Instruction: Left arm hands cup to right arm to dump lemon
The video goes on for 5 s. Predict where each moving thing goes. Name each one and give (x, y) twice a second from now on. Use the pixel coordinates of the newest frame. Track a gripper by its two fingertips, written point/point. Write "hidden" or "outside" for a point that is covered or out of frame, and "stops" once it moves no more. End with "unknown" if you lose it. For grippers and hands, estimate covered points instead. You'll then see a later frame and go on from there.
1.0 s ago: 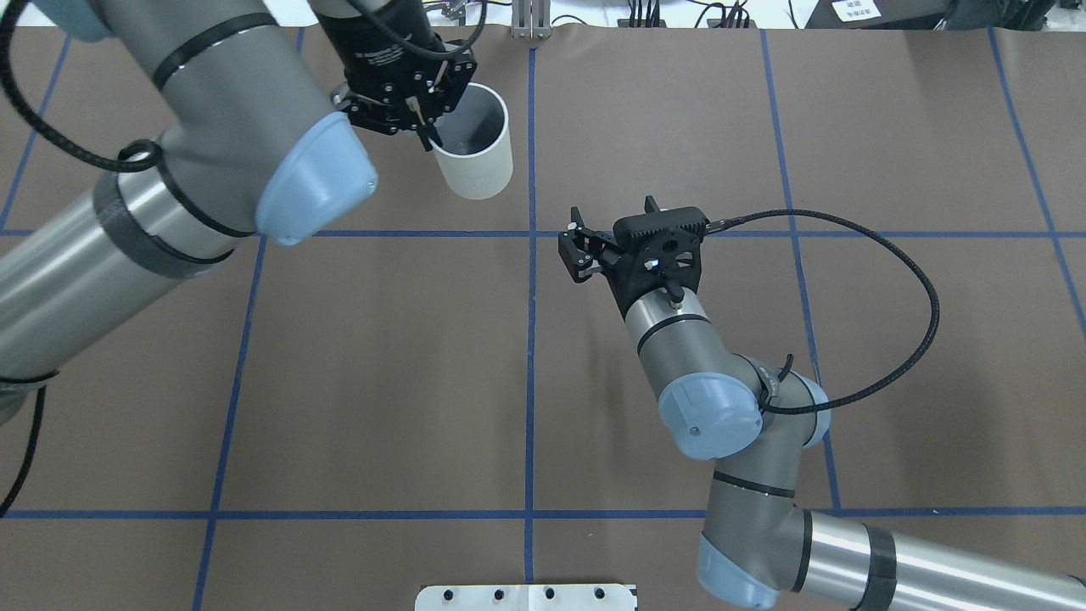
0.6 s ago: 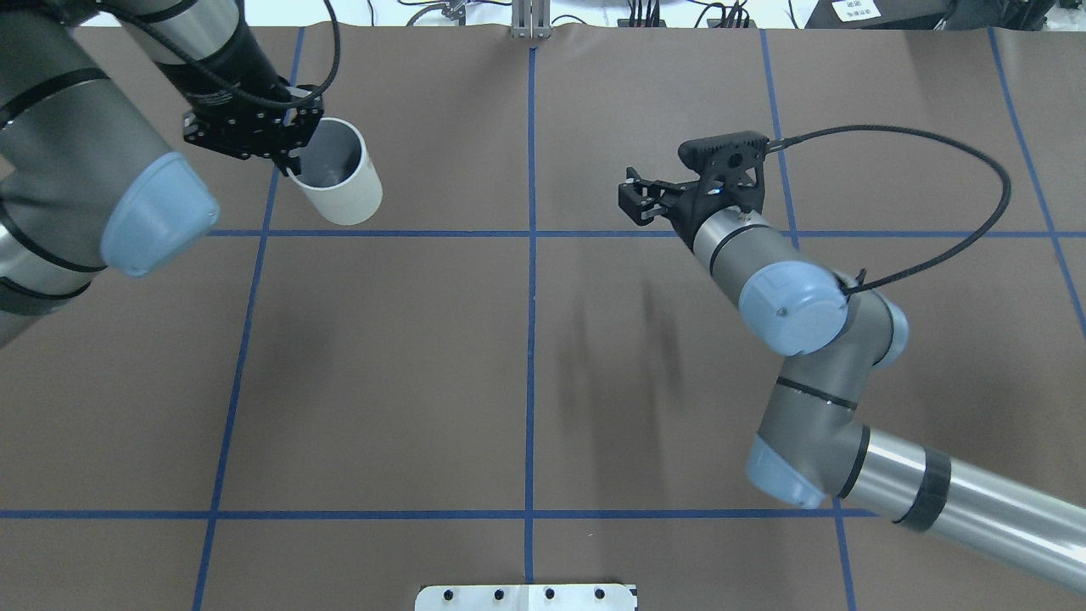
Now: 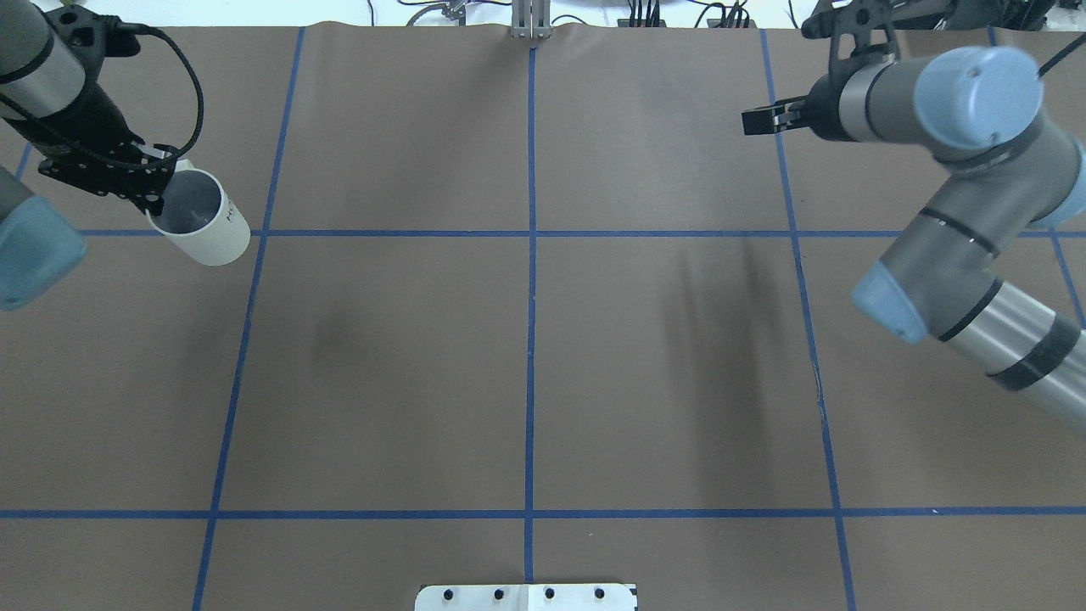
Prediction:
white mug: (200, 216) (146, 256) (107, 296) (86, 319) (78, 329) stops
robot's left gripper: (157, 208)/(160, 208) (99, 253)/(102, 253) (64, 289)/(67, 289) (35, 321)/(38, 322) (22, 323)/(46, 324) outside/(16, 275) outside outside outside outside outside
robot's right gripper: (748, 121)/(809, 105) (904, 116)/(967, 95) (973, 142)/(1039, 114) (972, 139)/(1038, 110) (975, 144)/(1041, 116) (1014, 151)/(1084, 125) outside outside outside outside outside

